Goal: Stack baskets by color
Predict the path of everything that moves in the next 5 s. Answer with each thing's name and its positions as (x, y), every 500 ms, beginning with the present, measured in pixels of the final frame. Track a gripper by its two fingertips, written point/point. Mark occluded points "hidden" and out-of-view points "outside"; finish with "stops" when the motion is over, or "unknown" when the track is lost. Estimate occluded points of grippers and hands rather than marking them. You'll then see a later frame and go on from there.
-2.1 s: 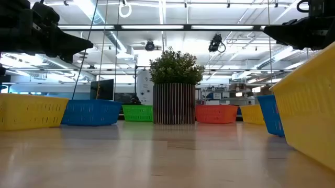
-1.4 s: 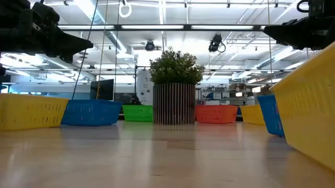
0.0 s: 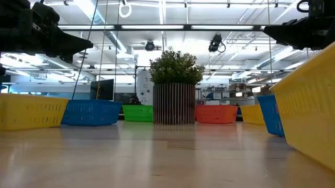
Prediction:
blue plastic basket: (296, 116) (296, 116) (296, 116) (296, 116) (293, 114) (276, 103) (242, 88) (153, 64) (127, 90) (123, 103) (120, 113)
robot's right gripper: (264, 30)/(263, 30) outside (248, 31)/(248, 33) (268, 60)/(269, 63) (279, 84)/(294, 95) (279, 123)/(287, 126) (211, 69)/(211, 69) (128, 58)/(128, 58) (113, 99)/(113, 99) (104, 107)/(108, 107) (114, 67)/(118, 68)

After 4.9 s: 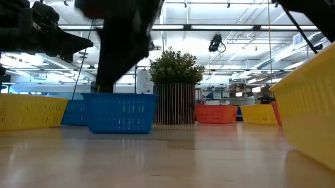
yellow plastic basket: (320, 109) (320, 109) (320, 109) (320, 109) (316, 110) (276, 107) (209, 98) (203, 105) (203, 113) (208, 114) (210, 111)
robot's right gripper: (103, 82)/(108, 84) (189, 37)/(190, 34) outside outside outside outside/(334, 95) (206, 92)/(206, 91) (195, 93)/(195, 93) (201, 110)/(201, 109) (207, 110)/(205, 109) (214, 68)/(208, 66)

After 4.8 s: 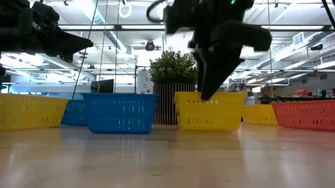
red-orange plastic basket: (310, 115) (310, 115) (310, 115) (312, 112) (302, 102) (289, 103) (290, 110) (289, 114) stops
robot's right gripper: (206, 98)/(202, 94) (269, 67)/(264, 65) outside outside (310, 75)/(309, 75) (299, 102)/(298, 102) (297, 107)/(295, 106) (301, 90)/(288, 88) outside outside outside

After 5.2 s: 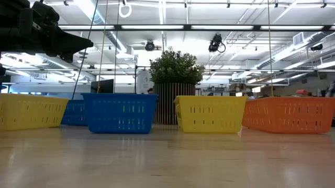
green plastic basket: hidden hidden hidden hidden (323, 65) (333, 109) (334, 118) stops
robot's right gripper: outside outside outside outside outside outside outside outside (262, 29)/(257, 32) (255, 84)/(254, 81) (261, 94)/(257, 92)

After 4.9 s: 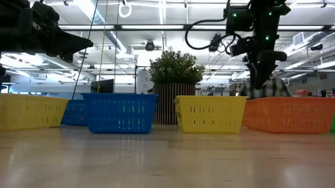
yellow plastic basket: hidden hidden hidden hidden hidden (246, 39) (246, 18) (222, 60) (215, 71) (212, 74) (208, 79)
robot's right gripper: (258, 89)/(254, 87) (268, 107)/(264, 105) (266, 100)/(263, 98) (277, 110)/(272, 108) (267, 104)/(267, 104) (247, 47)/(247, 47) outside (208, 57)/(207, 57) (206, 67)/(206, 67) (206, 67)/(205, 67) (198, 67)/(197, 66)

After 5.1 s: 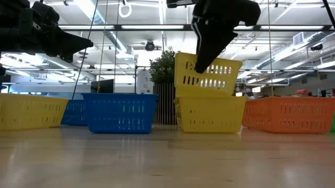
yellow plastic basket: (207, 80) (208, 96) (209, 109) stops
blue plastic basket: hidden hidden hidden hidden hidden hidden hidden hidden hidden (57, 36) (105, 59)
robot's right gripper: (200, 72)/(199, 70) (204, 80)/(200, 74) (211, 48)/(205, 47) outside outside outside outside outside outside (17, 58)/(17, 58) (141, 51)/(141, 51)

